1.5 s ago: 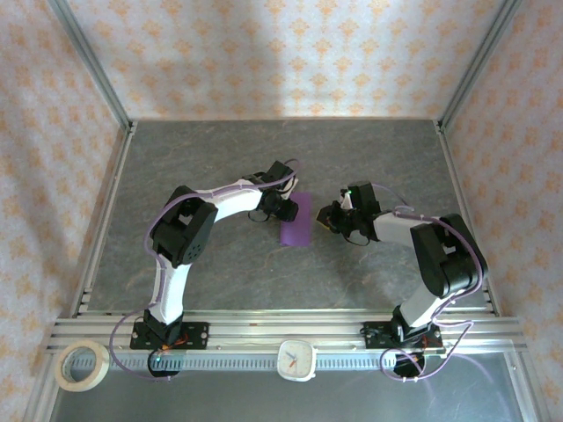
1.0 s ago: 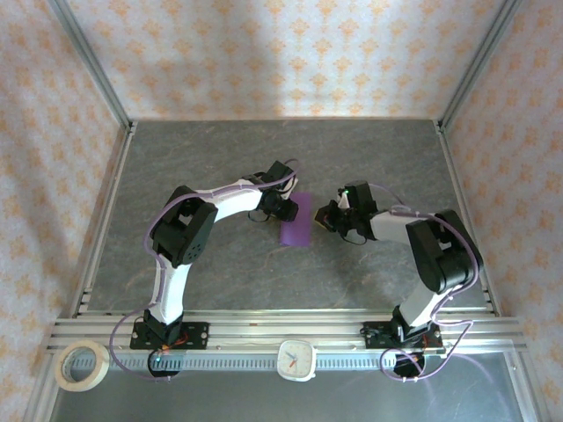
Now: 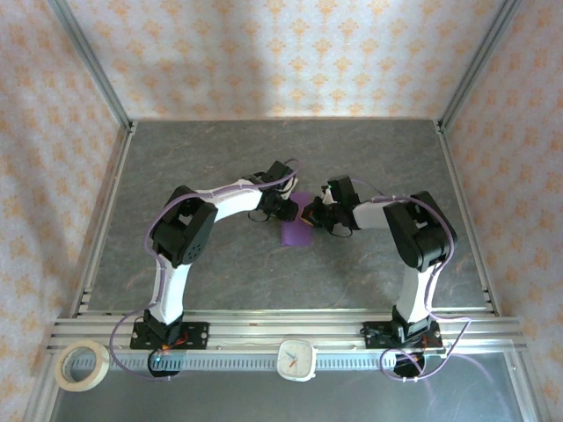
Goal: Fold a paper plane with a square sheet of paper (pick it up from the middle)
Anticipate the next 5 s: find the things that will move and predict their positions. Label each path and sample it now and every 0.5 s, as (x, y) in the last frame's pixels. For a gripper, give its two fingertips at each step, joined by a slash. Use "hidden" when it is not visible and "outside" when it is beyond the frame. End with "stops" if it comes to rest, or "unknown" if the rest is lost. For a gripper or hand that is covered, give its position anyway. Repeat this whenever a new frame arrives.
robot's left gripper: (279, 210)/(290, 214) (267, 195)/(282, 196) (289, 191)/(289, 191) (304, 204)/(304, 204) (295, 211)/(295, 211) (291, 205)/(291, 205) (290, 202)/(290, 202) (280, 190)/(281, 190) (282, 183)/(282, 183) (294, 199)/(294, 198) (288, 193)/(288, 193)

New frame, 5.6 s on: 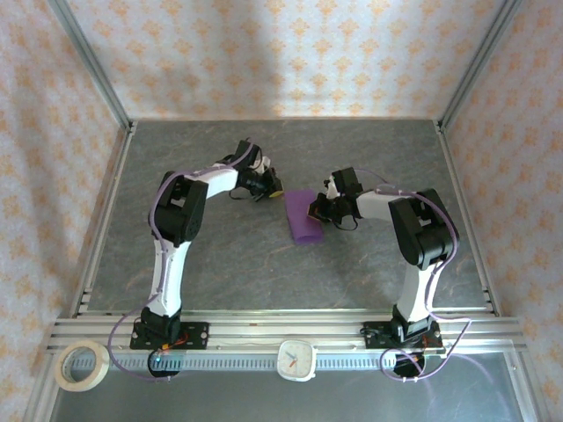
robot's left gripper: (282, 191)/(282, 191) (294, 203)/(294, 203) (293, 212)/(293, 212) (293, 210)/(293, 210) (297, 223)/(297, 222) (291, 224)/(292, 224) (292, 223)/(292, 223) (297, 232)/(297, 232) (288, 245)/(288, 245) (300, 230)/(300, 230) (291, 244)/(291, 244)

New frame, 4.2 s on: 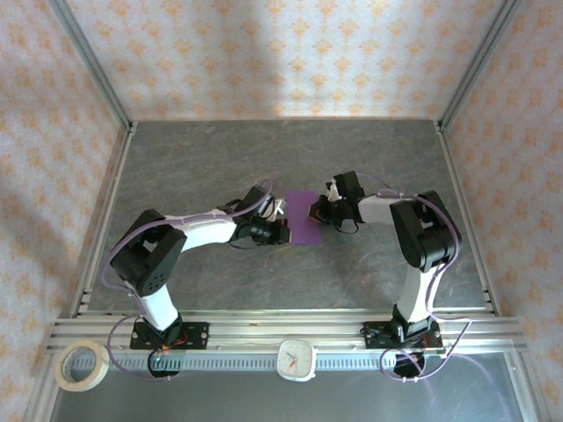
robot's left gripper: (289, 239)/(290, 239) (297, 238)/(297, 238) (288, 246)/(288, 246) (296, 219)/(296, 219) (289, 235)/(289, 235) (292, 227)/(292, 227) (296, 238)/(296, 238) (288, 249)/(288, 249) (283, 205)/(283, 205) (300, 196)/(300, 196) (298, 201)/(299, 201)
robot's right gripper: (310, 217)/(310, 217) (310, 217)/(310, 217) (310, 217)/(310, 217) (310, 217)/(310, 217) (310, 217)/(310, 217) (310, 217)/(310, 217) (310, 217)/(310, 217) (310, 217)/(310, 217) (311, 205)/(318, 208) (320, 231)/(327, 237) (316, 237)/(324, 244)

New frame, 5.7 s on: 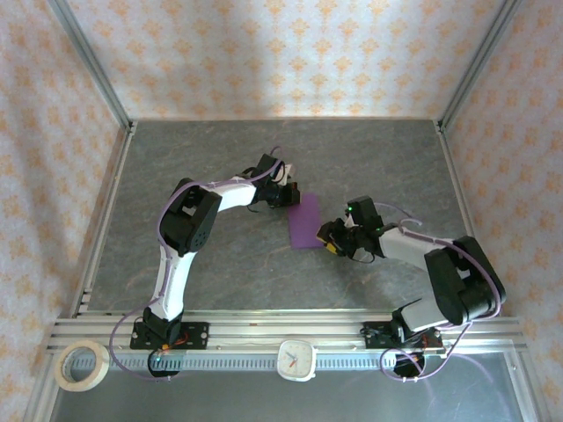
robot's left gripper: (299, 201)/(299, 201) (299, 201)/(299, 201) (299, 201)/(299, 201) (299, 201)/(300, 201) (296, 201)/(303, 200) (291, 195)/(300, 196) (283, 213)/(292, 216) (300, 234)/(314, 248) (304, 239)/(317, 256) (304, 239)/(311, 249) (308, 244)/(308, 244)
robot's right gripper: (318, 237)/(325, 244) (316, 239)/(322, 246) (310, 228)/(316, 235) (309, 221)/(313, 225) (313, 225)/(313, 225) (308, 230)/(309, 231) (308, 224)/(310, 225) (311, 225)/(312, 226) (311, 225)/(312, 226) (311, 225)/(312, 226) (311, 223)/(317, 228)

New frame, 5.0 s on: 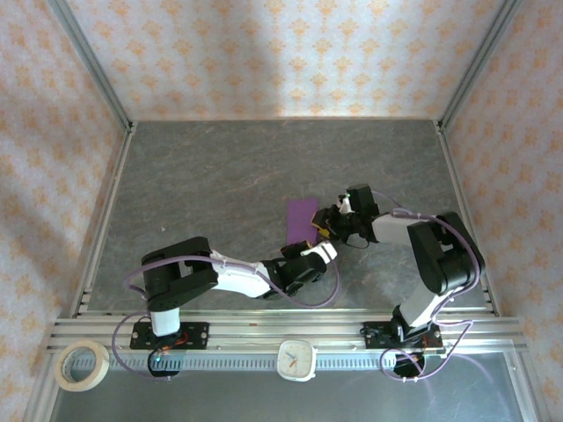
robot's left gripper: (308, 244)/(308, 244) (313, 237)/(313, 237) (315, 236)/(315, 237) (315, 240)/(315, 240) (316, 234)/(316, 235) (312, 233)/(312, 233) (307, 232)/(308, 232) (304, 231)/(305, 231) stops
robot's right gripper: (312, 223)/(317, 228) (335, 217)/(342, 224) (332, 235)/(333, 237) (321, 240)/(322, 241) stops

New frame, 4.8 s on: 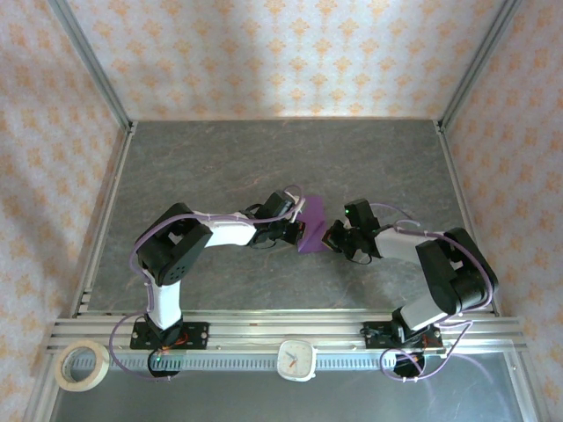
robot's right gripper: (324, 241)/(324, 241) (323, 240)/(323, 240) (323, 240)/(323, 240) (323, 240)/(323, 240) (321, 236)/(321, 236) (310, 227)/(310, 227) (310, 231)/(310, 231) (313, 226)/(313, 226) (320, 226)/(320, 226) (323, 219)/(323, 219) (327, 219)/(327, 219)

